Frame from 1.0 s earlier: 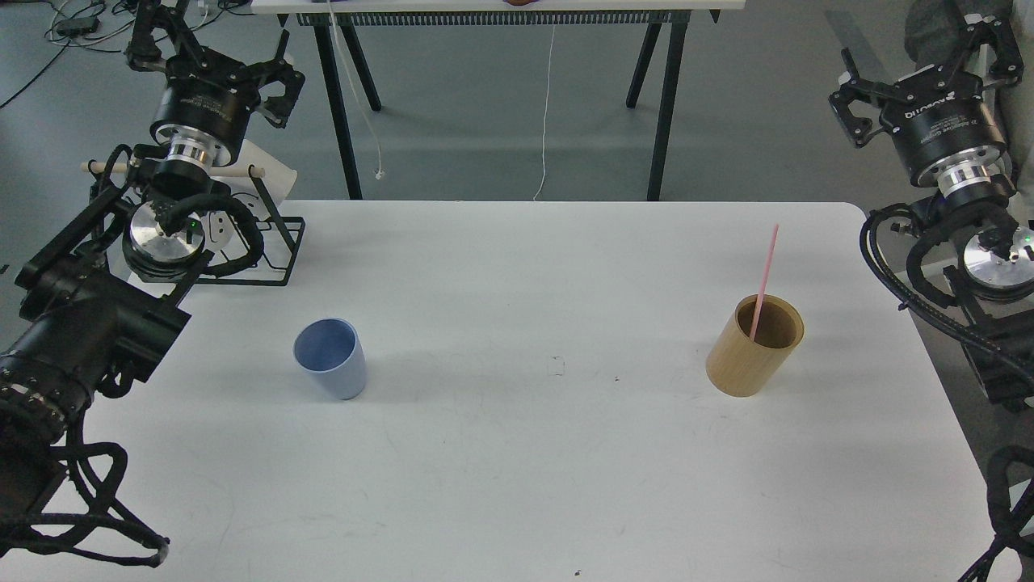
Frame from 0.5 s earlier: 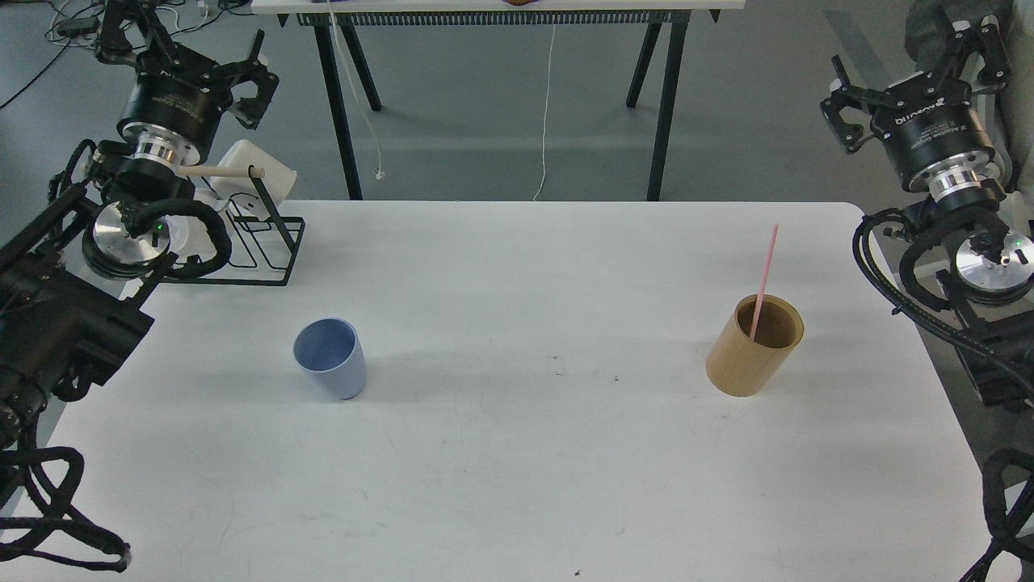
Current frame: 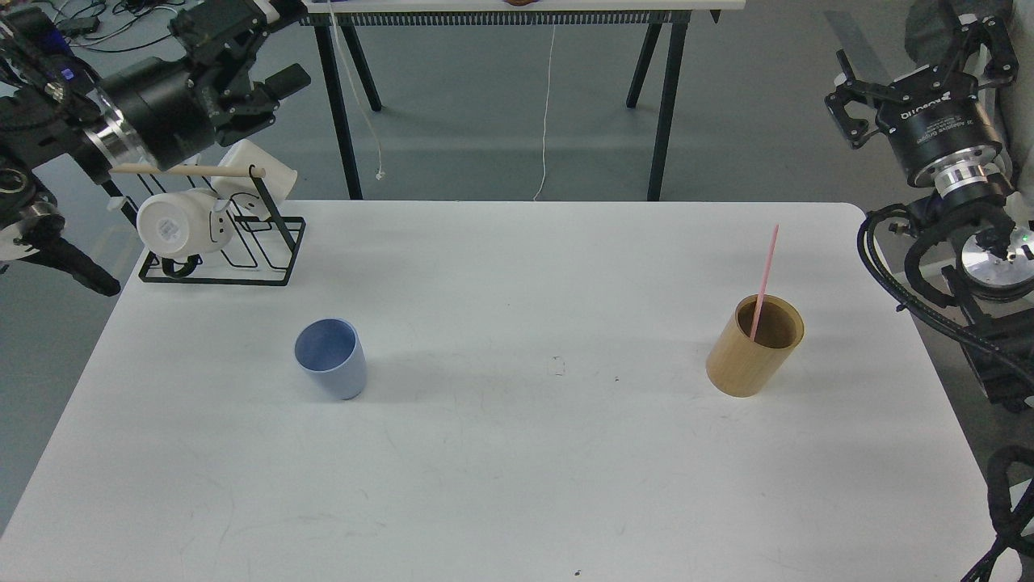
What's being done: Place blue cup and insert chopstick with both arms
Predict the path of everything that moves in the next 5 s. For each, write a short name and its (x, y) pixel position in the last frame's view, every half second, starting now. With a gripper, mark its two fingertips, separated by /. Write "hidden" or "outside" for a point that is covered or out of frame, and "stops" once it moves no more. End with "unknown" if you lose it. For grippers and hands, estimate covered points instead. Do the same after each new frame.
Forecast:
blue cup: (330, 359) (330, 359) (330, 359) (330, 359) (334, 361) (449, 330) (559, 346) (578, 379) (574, 391) stops
robot's left gripper: (304, 16)/(304, 77) (374, 222)/(339, 198) (336, 305)/(317, 280) (336, 324)/(317, 302) (326, 335)/(323, 332) (360, 294)/(360, 294) (579, 327)/(577, 324) (569, 354)/(568, 350) (576, 371)/(560, 336) (628, 198)/(577, 187) outside
robot's right gripper: outside/(843, 45) outside/(856, 40) outside/(850, 34) outside/(852, 31) outside/(856, 34) outside/(861, 26) outside outside outside outside outside/(909, 18)

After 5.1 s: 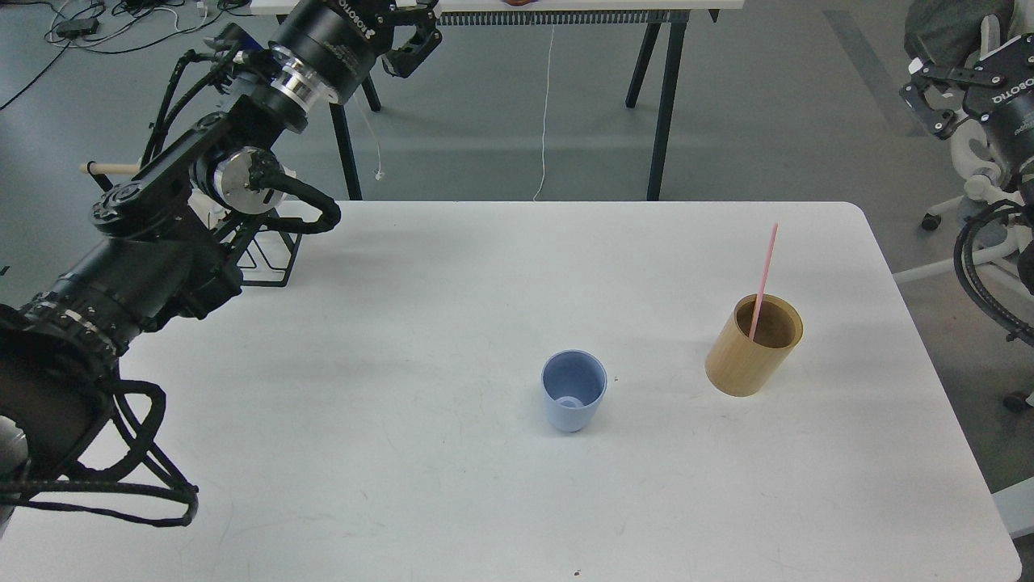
pink chopstick: (761, 301) (761, 301) (761, 301) (761, 301) (761, 301) (759, 301) (766, 274) (761, 208) (633, 236) (575, 305) (572, 327)
robot's left gripper: outside outside/(344, 10) outside/(301, 35) outside/(294, 38) outside/(287, 40) outside/(292, 39) outside/(291, 41) outside/(284, 38) outside/(271, 34) outside/(266, 33) outside/(259, 31)
robot's right gripper: outside/(913, 24) (932, 18)/(888, 98) (795, 136)/(834, 156) (755, 267)/(787, 258) (747, 263)/(777, 256) (740, 270)/(755, 266) (749, 269)/(749, 269) (782, 155)/(783, 154) (604, 210)/(605, 210) (564, 277)/(565, 276) (558, 293)/(570, 289)

